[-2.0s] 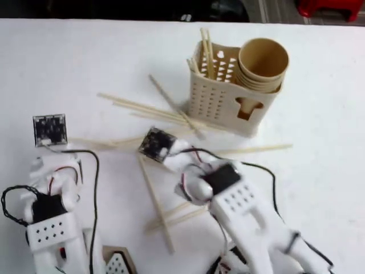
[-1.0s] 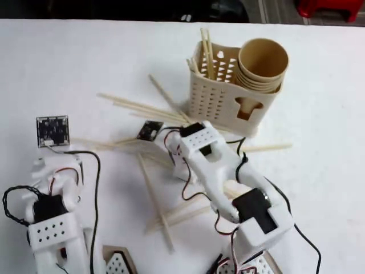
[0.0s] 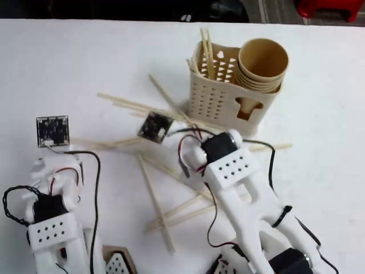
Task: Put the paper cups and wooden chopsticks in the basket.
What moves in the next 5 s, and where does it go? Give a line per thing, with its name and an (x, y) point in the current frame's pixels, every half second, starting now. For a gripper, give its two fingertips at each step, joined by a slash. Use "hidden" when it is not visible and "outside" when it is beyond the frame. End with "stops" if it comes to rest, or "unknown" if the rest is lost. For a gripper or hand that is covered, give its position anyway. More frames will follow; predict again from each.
wooden chopstick: (185, 181) (185, 181) (185, 182) (174, 214) (178, 208) (180, 201) (181, 198) (181, 198) (182, 184) (182, 170) (180, 130)
wooden chopstick: (205, 193) (205, 193) (204, 191) (197, 186) (198, 189) (196, 197) (194, 201) (194, 201) (196, 188) (197, 176) (194, 135)
wooden chopstick: (156, 204) (156, 204) (156, 204) (154, 205) (154, 203) (154, 203) (154, 203) (154, 203) (154, 203) (150, 205) (137, 209)
wooden chopstick: (192, 202) (192, 202) (192, 202) (192, 202) (192, 202) (192, 202) (192, 202) (192, 202) (191, 193) stops
right gripper: (177, 159)/(185, 147) (184, 182)/(193, 169) (185, 184)/(191, 174) (184, 182)/(188, 175) (188, 186)/(194, 176) (189, 191)/(197, 178) (189, 198)/(197, 182) (188, 206)/(195, 187) (188, 191)/(192, 182) (189, 176)/(192, 170) (187, 138)/(191, 133)

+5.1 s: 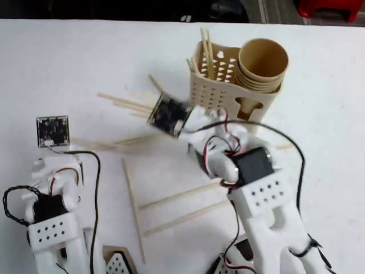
wooden chopstick: (179, 120) (186, 47) (201, 42) (208, 63) (210, 67) stops
wooden chopstick: (193, 126) (193, 54) (202, 52) (207, 80) (208, 86) stops
wooden chopstick: (196, 215) (196, 215) (196, 215) (196, 215) (196, 215) (196, 215) (196, 215) (196, 215) (196, 215) (196, 212) (196, 196)
left gripper: (63, 162)/(57, 162) (63, 162)/(57, 162) (63, 162)/(57, 162) (63, 162)/(57, 162) (98, 173)/(92, 170) (142, 187)/(137, 180) (180, 199)/(175, 188) (193, 202)/(186, 187) (205, 205)/(197, 187) (214, 205)/(207, 186) (212, 192)/(209, 184)
right gripper: (187, 129)/(191, 124) (189, 53)/(194, 49) (206, 44)/(214, 41) (223, 62)/(237, 58) (244, 83)/(256, 81) (265, 106)/(274, 105) (282, 124)/(288, 125) stops

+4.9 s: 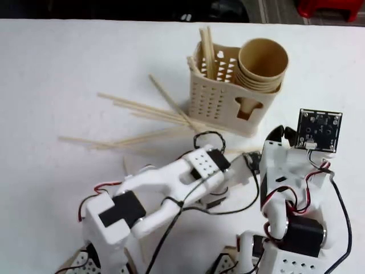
wooden chopstick: (208, 86) (208, 86) (208, 86) (208, 86) (208, 86) (208, 86) (208, 86) (208, 82) stops
wooden chopstick: (190, 194) (188, 182) (170, 136) (179, 51) (193, 29) (211, 49) (229, 70) stops
wooden chopstick: (197, 199) (193, 186) (173, 139) (181, 52) (191, 28) (201, 47) (212, 66) (214, 64) stops
left gripper: (213, 195)/(210, 186) (209, 180)/(206, 175) (185, 130)/(182, 126) (189, 42)/(183, 39) (181, 17)/(173, 13) (165, 34)/(156, 26) (149, 50)/(139, 40) (154, 74)/(142, 62) (159, 98)/(145, 84) (153, 105)/(139, 88) (145, 124)/(133, 102)

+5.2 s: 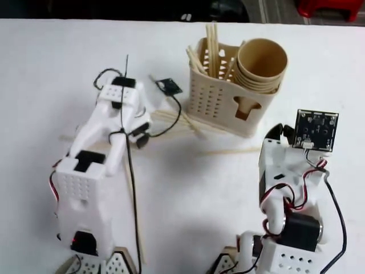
wooden chopstick: (140, 140) (130, 136) (119, 133) (135, 106) (159, 72) (181, 40) (212, 27) (220, 59) (219, 72) (217, 78) (217, 79)
wooden chopstick: (159, 133) (144, 130) (130, 126) (145, 99) (167, 65) (188, 32) (216, 21) (223, 55) (224, 67) (225, 71) (225, 72)
wooden chopstick: (107, 146) (101, 147) (95, 148) (99, 145) (107, 142) (113, 138) stops
wooden chopstick: (157, 115) (154, 113) (151, 112) stops
wooden chopstick: (179, 123) (171, 126) (163, 129) (160, 131) (157, 133) (154, 134) stops
left gripper: (143, 136)/(131, 111) (133, 134)/(125, 118) (123, 132)/(119, 125) (138, 107)/(135, 102) (160, 76)/(156, 72) (182, 47)/(176, 44) (218, 23)/(211, 20) (231, 41)/(215, 34) (170, 79)/(156, 74) (92, 119)/(82, 117) (72, 135)/(64, 134)
right gripper: (280, 124)/(286, 125) (280, 124)/(285, 126) (279, 125)/(285, 126) (279, 125)/(285, 126) (279, 125)/(285, 126) (279, 125)/(285, 126) (279, 125)/(285, 126) (279, 125)/(285, 126) (249, 136)/(257, 132) (212, 150)/(223, 139) (183, 150)/(194, 137)

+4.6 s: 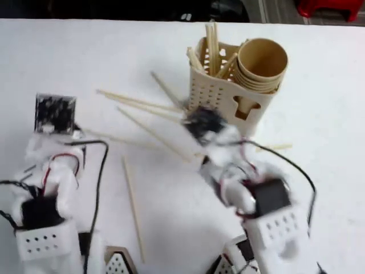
wooden chopstick: (113, 138) (113, 138) (113, 138) (113, 138) (114, 138) (123, 139) (126, 140) (126, 140) (125, 140) (125, 127) (136, 80)
wooden chopstick: (154, 134) (154, 135) (154, 135) (154, 136) (155, 143) (156, 151) (156, 155) (156, 155) (159, 154) stops
left gripper: (76, 127)/(67, 126) (71, 137)/(63, 136) (66, 146)/(59, 147) (62, 154)/(56, 155) stops
right gripper: (204, 153)/(216, 140) (177, 149)/(189, 136) (150, 145)/(162, 131) (129, 142)/(140, 127) (130, 143)/(138, 129) (135, 141)/(140, 134) (134, 129)/(142, 119) (124, 144)/(133, 131) (121, 142)/(125, 136) (127, 131)/(130, 126) (137, 83)/(140, 79)

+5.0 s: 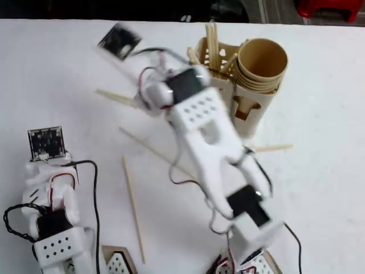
wooden chopstick: (136, 80) (165, 61) (195, 43) (211, 33) (207, 36) stops
wooden chopstick: (143, 102) (143, 102) (143, 102) (143, 102) (143, 102) (143, 102) (143, 102) (145, 105) (148, 109) (146, 131) (143, 140)
wooden chopstick: (151, 111) (151, 111) (151, 111) (151, 111) (151, 111) (151, 111) (151, 111) (151, 113) (152, 115) (148, 136) (145, 144)
right gripper: (137, 83)/(140, 79) (165, 65)/(169, 62) (193, 46)/(198, 45) (200, 39)/(209, 37) (178, 49)/(193, 44) (154, 71)/(172, 62) (139, 89)/(158, 77) (141, 99)/(158, 87) (150, 109)/(162, 98) (145, 126)/(152, 116) (133, 143)/(140, 132)

